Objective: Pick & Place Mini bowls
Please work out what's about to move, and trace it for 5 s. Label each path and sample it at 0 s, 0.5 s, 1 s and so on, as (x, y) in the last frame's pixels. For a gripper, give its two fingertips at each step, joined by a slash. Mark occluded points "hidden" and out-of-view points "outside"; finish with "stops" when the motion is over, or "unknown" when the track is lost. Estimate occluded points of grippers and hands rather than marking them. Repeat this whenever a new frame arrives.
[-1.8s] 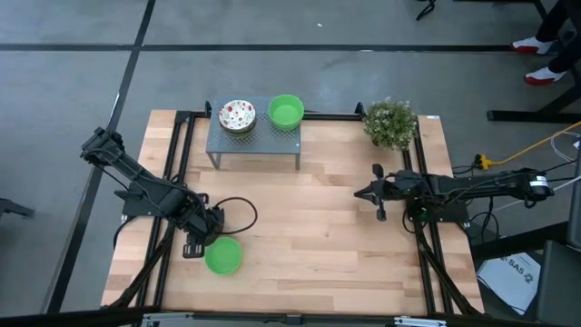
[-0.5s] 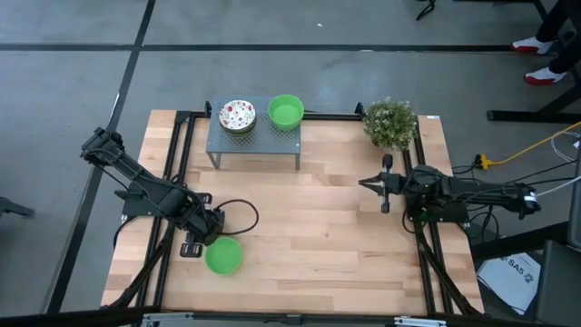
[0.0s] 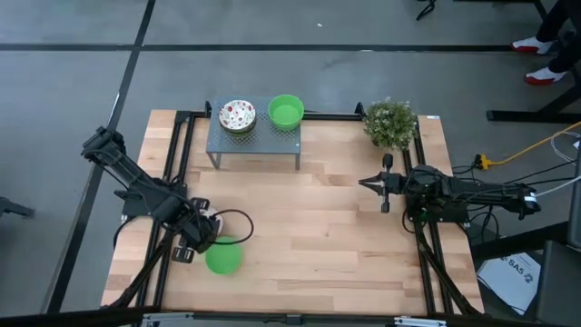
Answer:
olive mini bowl with white patterned interior: (208, 223) (208, 223) (207, 222) (207, 221) (209, 220) hidden (218, 208) (246, 194) (271, 168) (266, 135) (259, 106)
bright green mini bowl: (223, 255) (223, 255) (223, 255) (223, 255) (223, 255) (227, 264) (230, 270) stops
robot's left gripper: (202, 234)/(199, 242) (202, 234)/(199, 242) (202, 238)/(199, 245) (203, 239)/(201, 247) (206, 237)/(204, 243) (211, 239)/(211, 239) (221, 224)/(221, 224) (248, 209)/(248, 209) (269, 180)/(269, 180) (271, 146)/(271, 146) (258, 121)/(258, 121)

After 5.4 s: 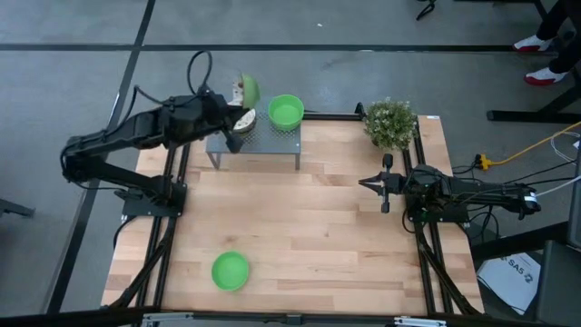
olive mini bowl with white patterned interior: (246, 92) (242, 85) (240, 103) (239, 111) stops
robot's left gripper: (248, 107)/(248, 107) (247, 99)/(247, 99) (248, 114)/(248, 114) (240, 122)/(240, 122) (240, 118)/(241, 119) (241, 117)/(242, 119) (245, 119)/(246, 121) (247, 114)/(249, 117) (258, 159)/(258, 167) (247, 198)/(247, 207) (220, 234)/(216, 244)

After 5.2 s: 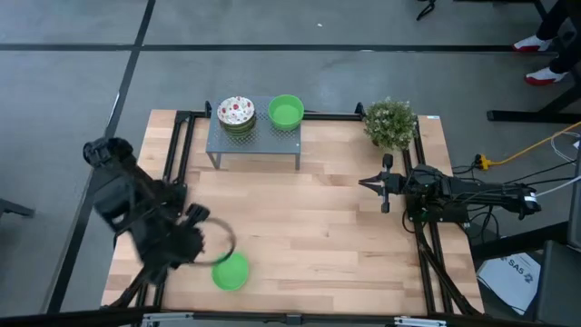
bright green mini bowl: (230, 270) (230, 270) (230, 270) (230, 270) (231, 268) (238, 260) (248, 245) (257, 221) (262, 163) (262, 115) (249, 73)
robot's left gripper: (204, 252)/(198, 262) (190, 277)/(182, 285) (214, 297)/(207, 304) (220, 295)/(213, 302) (221, 284)/(216, 290) (230, 282)/(228, 285) (238, 287)/(238, 287) (261, 240)/(261, 240) (268, 179)/(268, 179) (269, 129)/(269, 129) (254, 85)/(254, 85)

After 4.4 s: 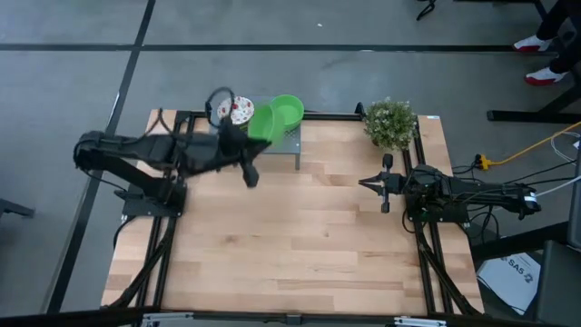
bright green mini bowl: (266, 125) (246, 72) (261, 76) (286, 94) (290, 104) (285, 101) (285, 102) (285, 106) stops
robot's left gripper: (272, 141)/(272, 141) (254, 88)/(254, 89) (268, 92)/(268, 92) (290, 109)/(290, 109) (294, 122)/(294, 122) (288, 113)/(288, 113) (290, 116)/(290, 116) (289, 115)/(290, 120) (289, 108)/(289, 113) (288, 115)/(288, 115) (293, 103)/(293, 103)

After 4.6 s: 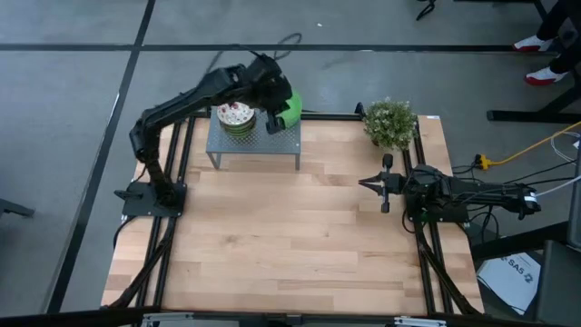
robot's left gripper: (289, 108)/(289, 108) (294, 106)/(294, 106) (282, 117)/(282, 117) (242, 125)/(242, 125) (229, 139)/(229, 139) (231, 155)/(231, 155) (234, 165)/(234, 166) (227, 155)/(227, 156) (229, 163)/(229, 163) (231, 168)/(231, 169) (231, 168)/(231, 169)

